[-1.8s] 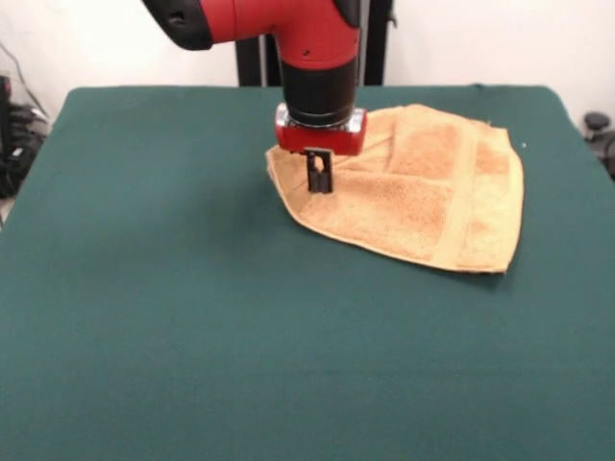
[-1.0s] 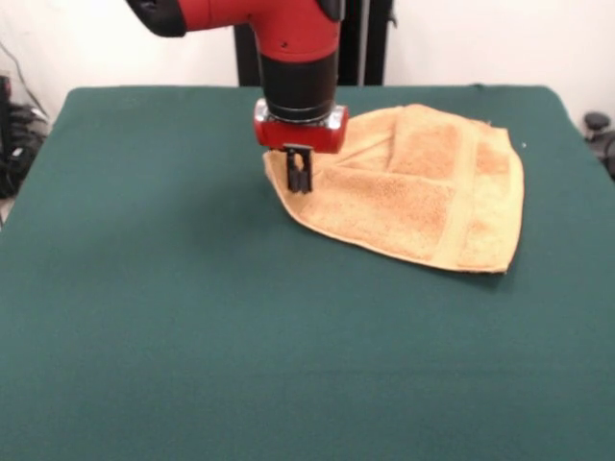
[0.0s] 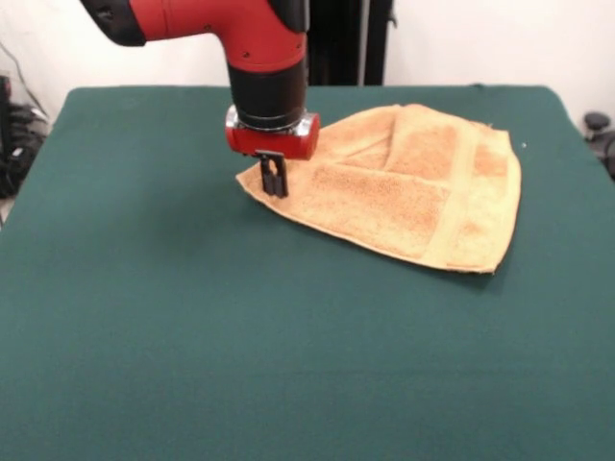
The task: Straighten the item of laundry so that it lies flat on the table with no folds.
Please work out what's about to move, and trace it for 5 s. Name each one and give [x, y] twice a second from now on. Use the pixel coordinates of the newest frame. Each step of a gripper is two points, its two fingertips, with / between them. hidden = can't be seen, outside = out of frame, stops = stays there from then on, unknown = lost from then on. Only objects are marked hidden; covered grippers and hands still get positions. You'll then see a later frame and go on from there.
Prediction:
orange towel: [401, 185] [401, 185] [401, 185] [399, 185] [397, 185] [394, 185] [362, 188] [303, 195] [268, 202] [255, 205] [255, 206]
gripper: [278, 195]/[278, 195] [277, 196]/[277, 196] [277, 195]/[277, 195] [276, 194]/[276, 194] [274, 194]/[274, 194] [270, 195]/[270, 195] [253, 198]/[253, 198] [187, 217]/[187, 217] [137, 234]/[137, 234] [126, 233]/[126, 233] [131, 208]/[131, 208]

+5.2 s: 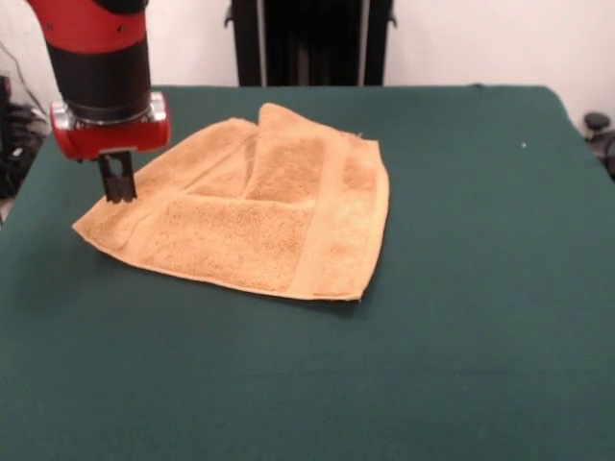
gripper: [126, 198]/[126, 198] [146, 184]/[146, 184] [195, 169]/[195, 169] [234, 153]/[234, 153] [277, 149]/[277, 149] [326, 146]/[326, 146] [349, 144]/[349, 144] [341, 151]/[341, 151] [335, 156]/[335, 156] [337, 162]/[337, 162] [338, 163]/[338, 163]

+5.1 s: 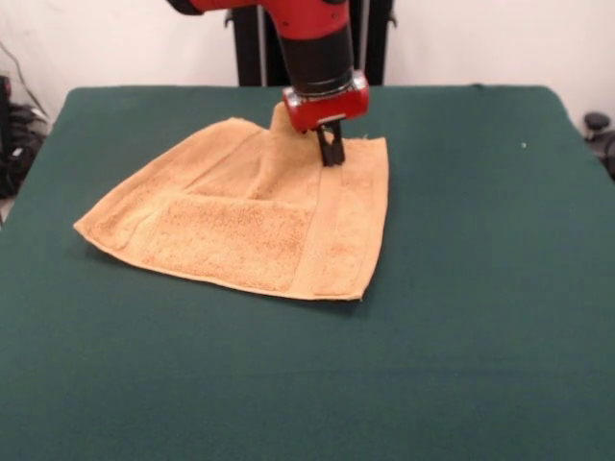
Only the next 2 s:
orange towel: [257, 206] [258, 206] [259, 211] [278, 226] [296, 232]
gripper: [338, 163]/[338, 163] [342, 163]/[342, 163] [358, 172]/[358, 172] [410, 197]/[410, 197] [436, 209]/[436, 209]

